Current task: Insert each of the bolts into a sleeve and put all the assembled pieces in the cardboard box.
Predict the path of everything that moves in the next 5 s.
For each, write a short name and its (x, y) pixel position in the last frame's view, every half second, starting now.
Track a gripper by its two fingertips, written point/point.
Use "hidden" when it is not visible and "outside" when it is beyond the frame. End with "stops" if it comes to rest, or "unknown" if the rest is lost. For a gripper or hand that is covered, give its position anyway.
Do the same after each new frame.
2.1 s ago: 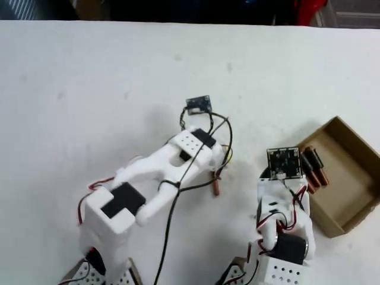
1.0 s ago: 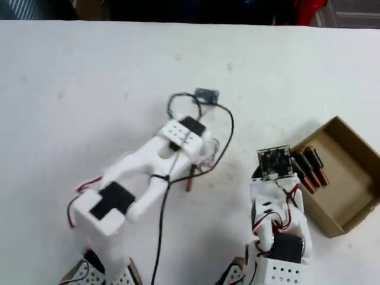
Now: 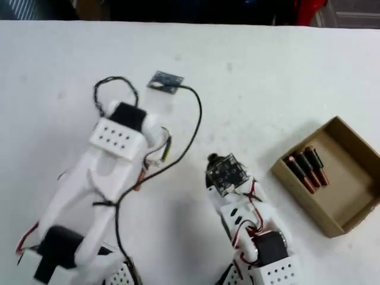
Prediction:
copper-coloured hex bolt: (144, 169) (130, 156) (126, 131) (131, 119) (151, 115) (157, 121) (164, 118) (164, 122) (163, 129) (164, 141) (165, 148)
black cylindrical sleeve: (214, 162) (192, 159) (175, 153) (166, 154) (166, 154) (166, 154) hidden hidden hidden (165, 154) (165, 155)
left gripper: (145, 152)/(154, 155) (129, 139)/(139, 141) (122, 120)/(134, 122) (126, 110)/(139, 112) (146, 107)/(160, 110) (151, 112)/(166, 117) (158, 110)/(173, 115) (158, 114)/(173, 120) (156, 121)/(170, 126) (158, 133)/(173, 139) (159, 137)/(185, 148)
right gripper: (210, 164)/(220, 158) (186, 158)/(197, 151) (168, 154)/(180, 147) (158, 155)/(170, 147) stops

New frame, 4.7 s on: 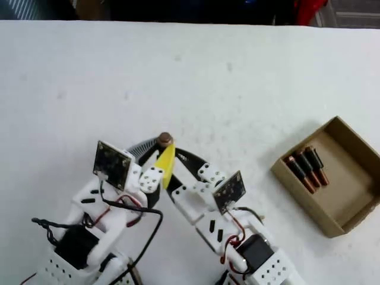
copper-coloured hex bolt: (165, 146) (165, 149) (167, 154) (170, 153) (182, 154) (193, 154) (200, 153) (216, 140) hidden hidden hidden
black cylindrical sleeve: (165, 154) (164, 156) (166, 157) (170, 157) (182, 156) (193, 156) (201, 156) (217, 141) hidden hidden hidden
left gripper: (159, 138)/(173, 144) (159, 135)/(194, 150) (128, 119)/(167, 128) (88, 132)/(102, 135) (66, 144)/(70, 145) (64, 153)/(67, 153) (66, 160)/(69, 161) (77, 159)/(81, 160) (87, 166)/(91, 167) (91, 180)/(96, 180) (98, 183)/(102, 183)
right gripper: (158, 156)/(170, 147) (157, 157)/(170, 148) (159, 157)/(172, 148) (162, 156)/(176, 148) (173, 154)/(187, 146) (184, 154)/(198, 145) (190, 155)/(207, 145) (206, 138)/(222, 130) (242, 118)/(257, 112) (293, 107)/(305, 104) (334, 131)/(345, 131)

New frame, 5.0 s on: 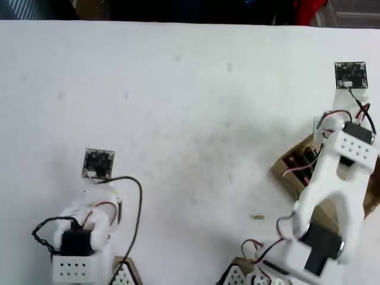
right gripper: (334, 131)/(345, 131) (340, 156)/(350, 154) (339, 159)/(354, 156) (339, 162)/(357, 158) (324, 134)/(342, 130) (281, 111)/(298, 105) (263, 132)/(274, 129) (256, 154)/(263, 153) (249, 161)/(255, 159) (240, 167)/(246, 165) (240, 174)/(245, 172)

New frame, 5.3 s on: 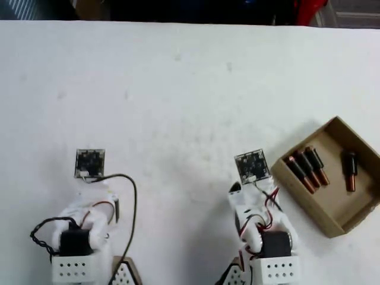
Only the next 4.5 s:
right gripper: (242, 179)/(248, 177) (250, 184)/(255, 183) (258, 189)/(262, 189) (261, 191)/(265, 192) stops

